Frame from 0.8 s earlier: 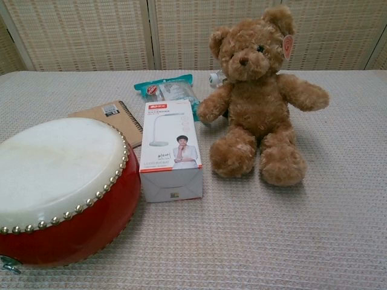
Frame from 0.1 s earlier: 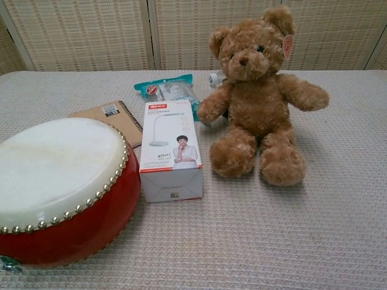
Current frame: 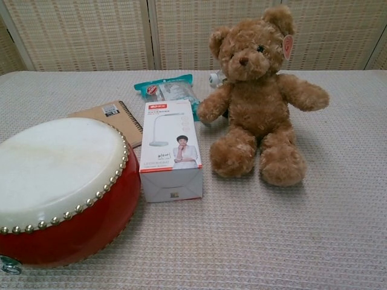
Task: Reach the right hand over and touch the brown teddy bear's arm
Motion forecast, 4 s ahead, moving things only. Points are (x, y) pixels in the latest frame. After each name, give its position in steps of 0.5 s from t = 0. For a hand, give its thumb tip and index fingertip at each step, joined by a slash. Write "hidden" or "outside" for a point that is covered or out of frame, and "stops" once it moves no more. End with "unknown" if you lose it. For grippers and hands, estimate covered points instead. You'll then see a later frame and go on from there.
black and silver robot hand: outside (353, 111)/(342, 74) (319, 114)/(308, 82) (319, 109)/(313, 83) (324, 112)/(321, 89) (326, 104)/(329, 89) (326, 105)/(332, 96) (341, 108)/(348, 96) outside

